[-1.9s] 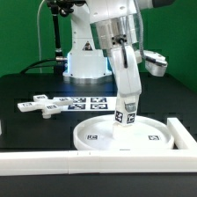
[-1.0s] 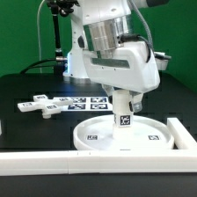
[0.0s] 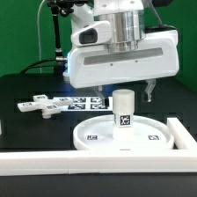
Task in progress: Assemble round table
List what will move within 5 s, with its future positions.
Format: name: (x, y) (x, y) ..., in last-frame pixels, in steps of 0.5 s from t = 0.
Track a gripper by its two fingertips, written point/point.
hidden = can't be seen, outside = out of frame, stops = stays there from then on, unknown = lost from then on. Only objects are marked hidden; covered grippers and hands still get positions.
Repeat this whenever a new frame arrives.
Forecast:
gripper: (109, 106)/(143, 102) (111, 109)/(140, 101) (117, 110)/(136, 101) (128, 111)/(133, 101) (133, 115)/(125, 104) (130, 115)/(119, 105) (127, 113)/(119, 107) (123, 113)/(126, 106) (120, 112)/(129, 107) (115, 111)/(133, 108) (114, 109)/(135, 110)

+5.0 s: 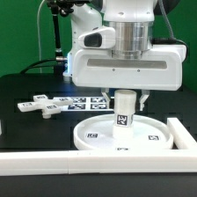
gripper: (114, 109)/(135, 110) (115, 108)/(134, 111) (120, 107)/(131, 112) (123, 106)/(127, 113) (119, 104)/(139, 112) (114, 106)/(144, 110) (105, 110)/(138, 105) (105, 112)/(135, 104) (112, 113)/(131, 103) (121, 113)/(128, 102) (127, 112)/(123, 102)

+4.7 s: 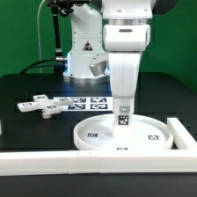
gripper: (125, 113)/(126, 102) (126, 112)/(120, 102) (123, 110)/(118, 104) (118, 110)/(123, 104) (116, 110)/(127, 104) (113, 108)/(133, 106) (113, 107)/(134, 107) (116, 105)/(135, 107) (116, 105)/(139, 109) (106, 88)/(137, 87) (101, 86)/(131, 84)

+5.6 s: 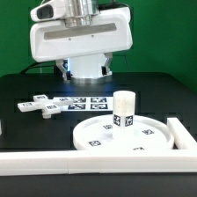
gripper: (71, 80)/(101, 75) (54, 80)/(84, 77) (38, 81)/(66, 80) (31, 85)/(57, 86) (28, 91)/(53, 92) (28, 97)/(54, 99) (30, 97)/(55, 100) (31, 101)/(56, 103) (32, 104)/(57, 106) (37, 105)/(55, 106) (41, 102)/(58, 103)

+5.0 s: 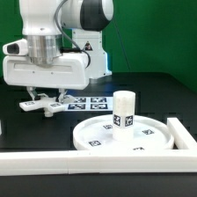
white cross-shaped table base: (47, 104) (86, 85) (98, 77) (110, 69) (119, 70) (123, 75) (125, 80) (125, 80) (124, 80) (122, 82) (122, 87)
gripper: (41, 102)/(58, 103) (75, 85)/(94, 85) (76, 83)/(96, 83) (97, 69)/(119, 68) (108, 68)/(132, 67) (110, 74)/(133, 73) (111, 79)/(134, 78) (112, 80)/(135, 79) (111, 79)/(134, 78) (109, 82)/(132, 80) (110, 88)/(132, 87)

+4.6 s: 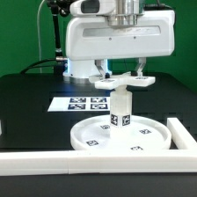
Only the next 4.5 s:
white cross-shaped table base: (122, 83) (123, 88) (123, 88) (123, 88) (124, 88) (125, 87) (126, 88) stops
gripper: (109, 84)/(132, 82) (110, 88)/(132, 87) (110, 88)/(132, 87) (110, 88)/(134, 87) (115, 87)/(135, 88) (119, 87)/(130, 89) (121, 86)/(131, 90) (123, 74)/(143, 76) (119, 74)/(149, 73) (122, 74)/(157, 72)

